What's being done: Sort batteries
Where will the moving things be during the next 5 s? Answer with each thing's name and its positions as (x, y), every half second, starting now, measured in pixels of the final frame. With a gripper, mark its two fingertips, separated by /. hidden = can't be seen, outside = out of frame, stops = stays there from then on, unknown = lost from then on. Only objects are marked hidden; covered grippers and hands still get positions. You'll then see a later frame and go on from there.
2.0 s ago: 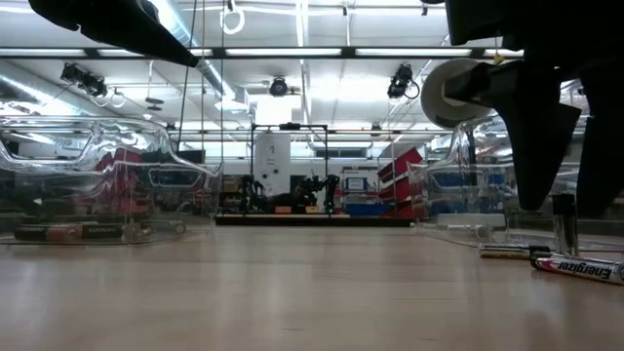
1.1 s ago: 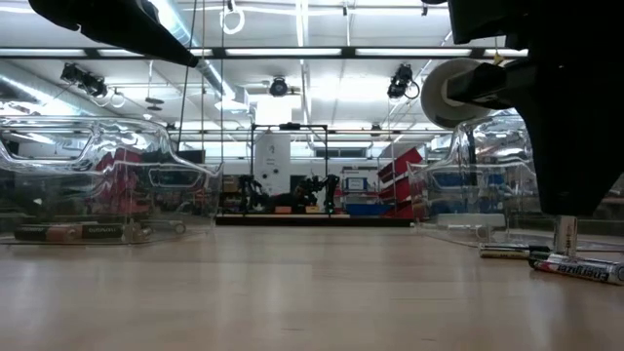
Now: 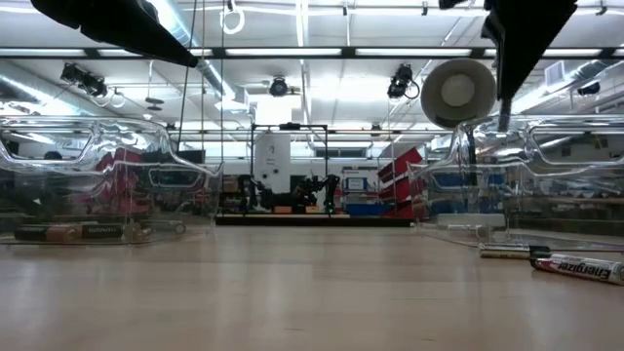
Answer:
silver and black battery: (505, 111) (504, 204) (504, 235) stops
silver Energizer battery: (579, 268) (577, 268) (579, 268) (578, 268) (578, 268) (578, 268) (579, 268) (578, 268) (576, 268) (555, 245) (460, 134)
robot's left gripper: (196, 63)/(190, 59) (194, 64)/(186, 59) (195, 62)/(186, 53) (190, 52)/(174, 30) (191, 52)/(176, 30) (192, 52)/(176, 32) (192, 53)/(176, 32) (193, 56)/(179, 39) stops
robot's right gripper: (513, 76)/(512, 77) (504, 65)/(499, 74) outside (617, 44)/(592, 66) outside (542, 106)/(548, 110) (546, 138)/(557, 138) (581, 244)/(588, 231) (587, 292)/(590, 287) (567, 177)/(567, 177) outside

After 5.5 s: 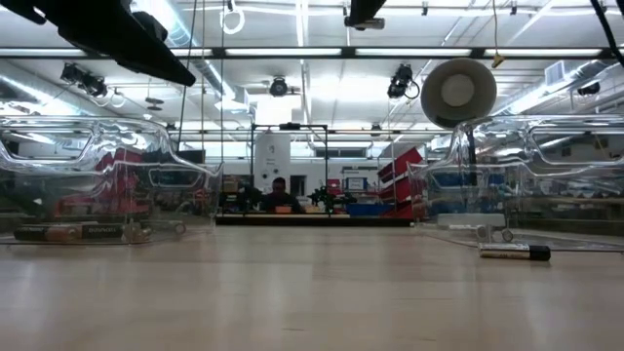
silver Energizer battery: (365, 22) (465, 83) (535, 207) (557, 235) (566, 235) stops
robot's left gripper: (192, 81)/(178, 71) (199, 73)/(186, 64) (209, 55)/(195, 46) (209, 54)/(195, 45) (210, 51)/(197, 40) (211, 50)/(197, 39) (209, 50)/(194, 37) outside (420, 92)/(443, 88) (473, 209)/(506, 221) (480, 237)/(501, 251)
robot's right gripper: (357, 7)/(357, 7) (462, 54)/(462, 54) (485, 87)/(494, 95) outside (519, 142)/(518, 143) (499, 81)/(499, 82) (572, 116)/(572, 116) outside outside outside (622, 12)/(622, 12)

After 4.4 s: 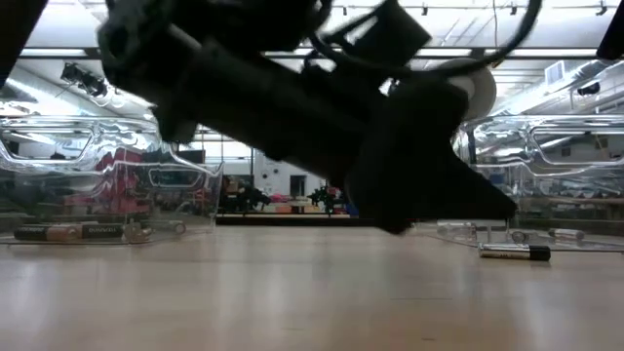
silver and black battery: (515, 252) (515, 252) (516, 252) (516, 239) (501, 171) (492, 130) hidden hidden hidden hidden hidden
robot's left gripper: (471, 193)/(506, 204) (479, 235)/(503, 250) (488, 263)/(507, 279) (487, 288)/(489, 290) (500, 262)/(501, 263) outside outside outside outside outside outside
robot's right gripper: outside outside (611, 14)/(611, 14) (602, 12)/(602, 12) outside outside outside outside outside outside outside

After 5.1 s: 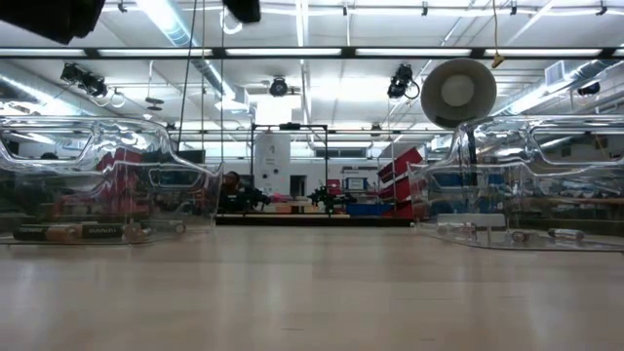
silver and black battery: hidden hidden (493, 57) (496, 118) (499, 168) (502, 199) (505, 230) (505, 236) stops
robot's right gripper: outside outside outside (474, 96)/(474, 99) (484, 133)/(486, 139) outside outside outside outside outside outside

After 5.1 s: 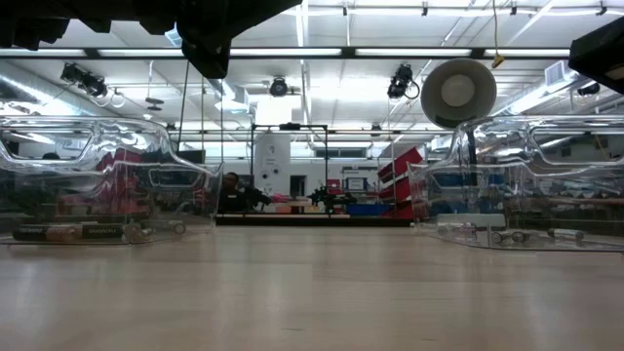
silver battery: hidden hidden hidden hidden hidden hidden hidden (489, 118) (471, 233) stops
robot's left gripper: outside outside outside outside outside outside (296, 2)/outside (296, 1)/outside (295, 14)/outside (295, 16)/outside (294, 19)/outside
robot's right gripper: outside outside outside outside outside outside outside (512, 21)/(503, 37) outside outside outside

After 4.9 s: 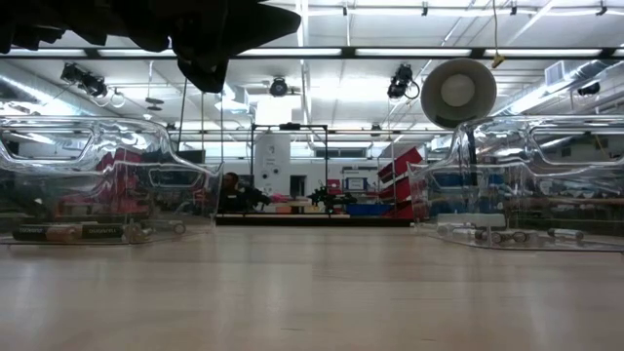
silver battery: hidden hidden hidden hidden hidden (479, 107) (484, 154) (493, 231) (507, 230) (530, 230) (542, 230)
robot's left gripper: (294, 19)/outside (294, 21)/outside (294, 22)/outside (293, 26)/outside (293, 26)/outside (293, 25)/outside (292, 24)/outside (289, 33)/outside (289, 34)/outside (289, 35)/outside (289, 38)/(279, 1)
robot's right gripper: outside outside outside outside outside (495, 62)/(492, 62) (509, 61)/(501, 70) outside outside outside outside

